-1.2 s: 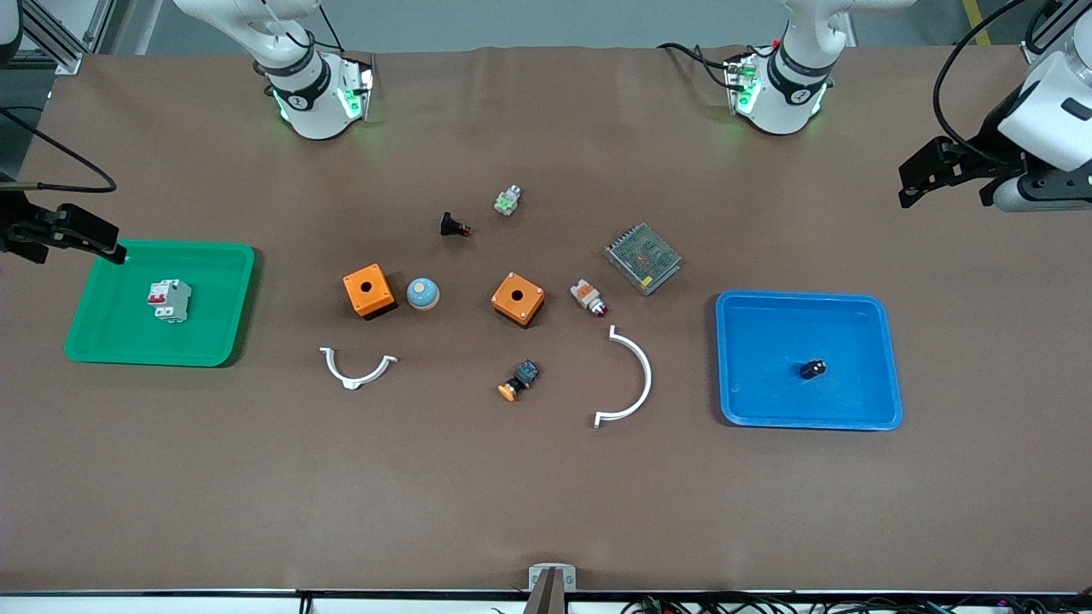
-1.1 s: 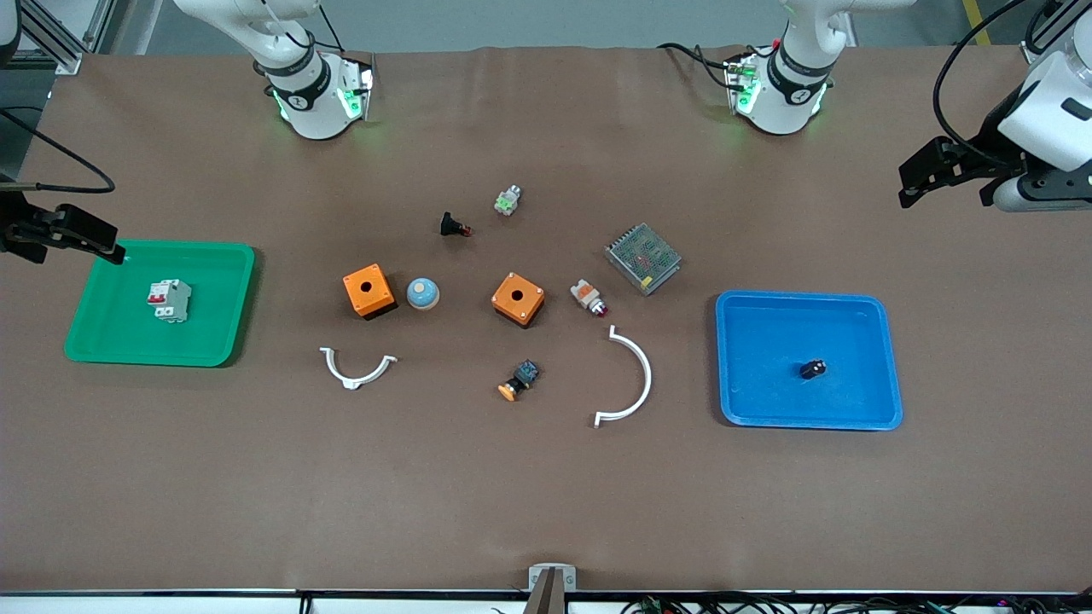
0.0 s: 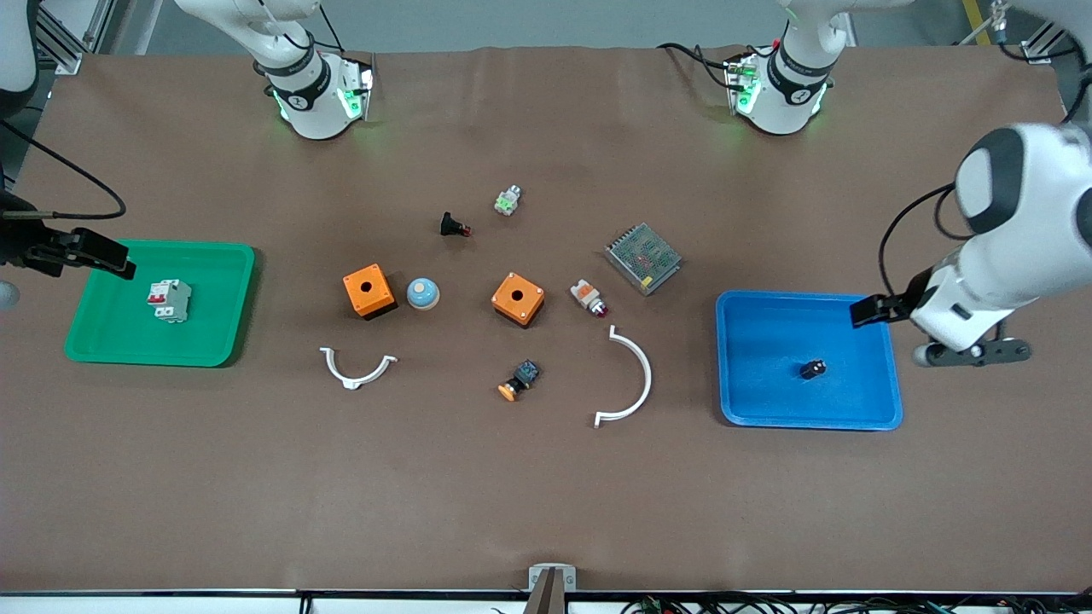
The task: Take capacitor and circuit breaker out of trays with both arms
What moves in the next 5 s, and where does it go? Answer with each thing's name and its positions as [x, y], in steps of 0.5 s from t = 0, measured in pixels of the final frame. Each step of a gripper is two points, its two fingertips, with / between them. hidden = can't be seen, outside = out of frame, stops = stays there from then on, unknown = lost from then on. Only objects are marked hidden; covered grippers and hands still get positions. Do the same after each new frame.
small black capacitor: [812, 368] [812, 368] [812, 368] [813, 369] [801, 363] [718, 362] [620, 367] [585, 369] [584, 377] [595, 372] [601, 370]
white and red circuit breaker: [169, 300] [169, 300] [169, 300] [169, 300] [171, 300] [168, 300] [165, 300] [157, 305] [165, 357] [295, 357] [395, 356]
robot's left gripper: [856, 323]/[913, 319] [816, 366]/[857, 363] [804, 372]/[832, 370] [807, 372]/[823, 371] [799, 370]/[817, 369] [719, 362]/[737, 359] [627, 375]/[643, 370] [595, 374]/[610, 368] [588, 384]/[615, 370] [649, 406]/[694, 377] [775, 376]/[831, 344]
robot's right gripper: [65, 271]/[131, 273] [87, 309]/[150, 314] [63, 321]/[114, 327] [110, 307]/[155, 304] [125, 302]/[168, 297] [139, 301]/[181, 297] [151, 294]/[170, 292] [134, 300]/[153, 298] [145, 353]/[167, 347] [288, 356]/[310, 349] [407, 328]/[429, 326]

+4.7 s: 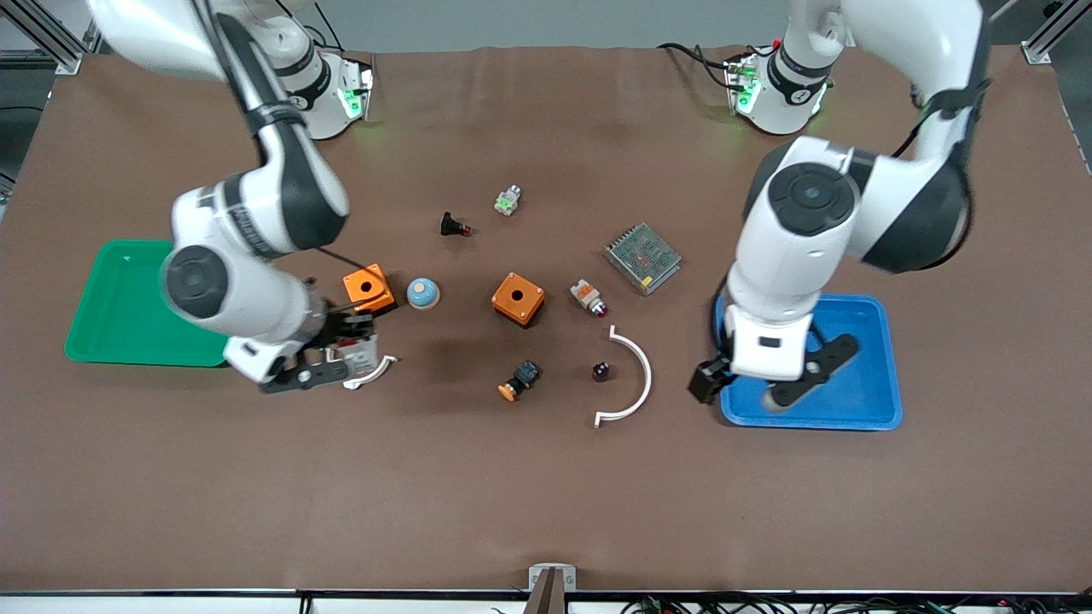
white and red circuit breaker: [355, 356] [428, 355] [455, 363] stops
robot's left gripper: [708, 399]/[754, 365] [819, 348]/[881, 320] [889, 299]/[962, 278] [924, 248]/[994, 235] [921, 219]/[989, 207] [894, 215]/[965, 207] [889, 213]/[961, 209] [890, 213]/[963, 210] [891, 212]/[964, 209] [898, 207]/[971, 204] [906, 205]/[982, 205]
robot's right gripper: [345, 339]/[367, 335] [424, 337]/[445, 337] [444, 349]/[463, 350] [438, 355]/[473, 356] [380, 365]/[436, 365] [276, 358]/[337, 366] [96, 314]/[169, 313] [62, 254]/[135, 250] [73, 239]/[143, 235] [71, 206]/[142, 204] [72, 197]/[142, 195]

